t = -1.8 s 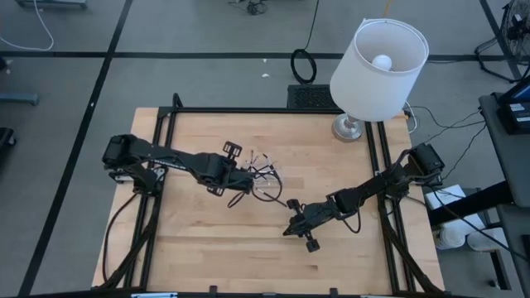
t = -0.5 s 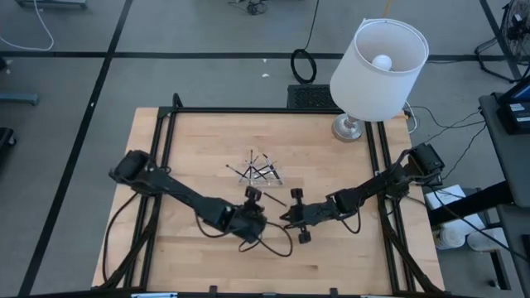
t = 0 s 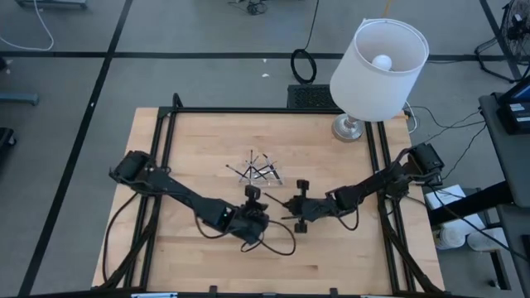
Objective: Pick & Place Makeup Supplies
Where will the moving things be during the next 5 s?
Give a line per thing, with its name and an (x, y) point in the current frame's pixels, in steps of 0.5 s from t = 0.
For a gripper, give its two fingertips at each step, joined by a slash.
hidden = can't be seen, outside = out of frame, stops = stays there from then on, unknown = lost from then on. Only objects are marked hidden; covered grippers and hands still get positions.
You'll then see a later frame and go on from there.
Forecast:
black makeup brush: (271, 197) (271, 197) (271, 197) (270, 201) (268, 205) (267, 208) (267, 214) (267, 223) (269, 232) stops
robot's left gripper: (268, 204)/(268, 204) (264, 212)/(264, 213) (263, 217)/(262, 218) (253, 219)/(252, 221) (248, 216)/(247, 218) (247, 216)/(247, 218) (247, 216)/(247, 218) (247, 216)/(247, 218) (240, 224)/(239, 226) (240, 226)/(239, 228) (243, 229)/(243, 231)
robot's right gripper: (282, 205)/(282, 205) (276, 199)/(276, 199) (276, 196)/(276, 196) (274, 208)/(274, 208) (274, 217)/(274, 217) (271, 199)/(271, 199) (263, 207)/(263, 207) (265, 222)/(265, 222) (268, 231)/(268, 231) (276, 218)/(276, 218) (301, 235)/(301, 235)

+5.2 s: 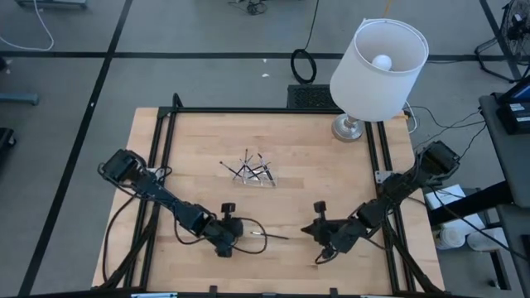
robot's left gripper: (243, 230)/(243, 233) (247, 228)/(246, 240) (250, 226)/(249, 236) (252, 225)/(251, 236) (251, 227)/(250, 236) (247, 234)/(247, 235) (251, 230)/(251, 230) (235, 197)/(235, 197) (239, 169)/(239, 169) (239, 155)/(239, 155) (241, 156)/(241, 156)

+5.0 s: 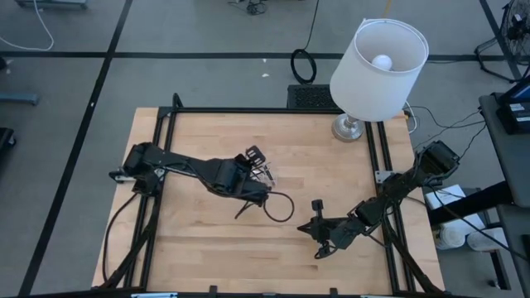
robot's left gripper: (241, 156)/(241, 156) (230, 158)/(230, 158) (242, 159)/(242, 159) (242, 163)/(242, 163) (243, 158)/(236, 162) (234, 157)/(231, 166) (184, 140)/(185, 141) (184, 153)/(184, 153) (188, 178)/(188, 178) (193, 192)/(193, 192) (196, 185)/(196, 185)
robot's right gripper: (298, 230)/(298, 230) (298, 230)/(298, 230) (297, 229)/(297, 229) (297, 229)/(297, 229) (297, 229)/(297, 229) (298, 229)/(298, 229) (305, 216)/(305, 216) (342, 192)/(342, 192) (352, 184)/(352, 184) (341, 180)/(341, 180) (338, 178)/(338, 178)

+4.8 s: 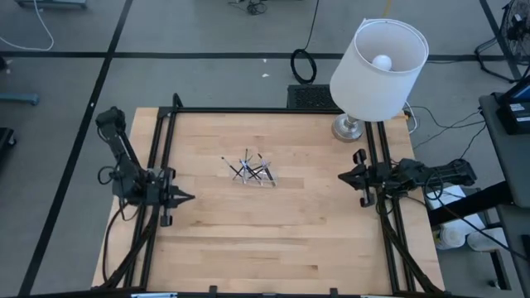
robot's left gripper: (194, 199)/(194, 199) (206, 176)/(206, 176) (212, 170)/(212, 170) (197, 173)/(197, 173) (207, 187)/(207, 187) stops

